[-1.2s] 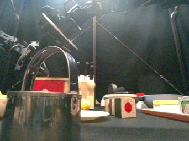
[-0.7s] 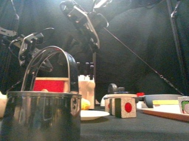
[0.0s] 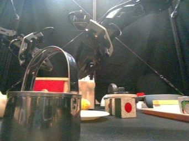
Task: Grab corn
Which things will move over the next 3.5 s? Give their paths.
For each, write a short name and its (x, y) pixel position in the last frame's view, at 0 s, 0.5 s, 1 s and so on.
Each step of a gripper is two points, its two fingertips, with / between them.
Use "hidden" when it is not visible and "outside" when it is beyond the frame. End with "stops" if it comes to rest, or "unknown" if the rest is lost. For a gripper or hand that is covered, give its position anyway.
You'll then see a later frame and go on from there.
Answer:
white plate: (84, 115) (84, 115) (84, 115) (84, 115) (84, 113) (84, 110) (84, 112) (83, 114)
yellow toy corn: (83, 104) (83, 104) (83, 104) (83, 104) (84, 104) (86, 104) (87, 105) (88, 105)
right gripper: (72, 74)/(81, 79) (71, 78)/(80, 84) (70, 82)/(79, 88) (69, 86)/(78, 92) (71, 96)/(79, 101) (73, 103)/(81, 107) (74, 104)/(81, 108) (76, 105)/(82, 109)

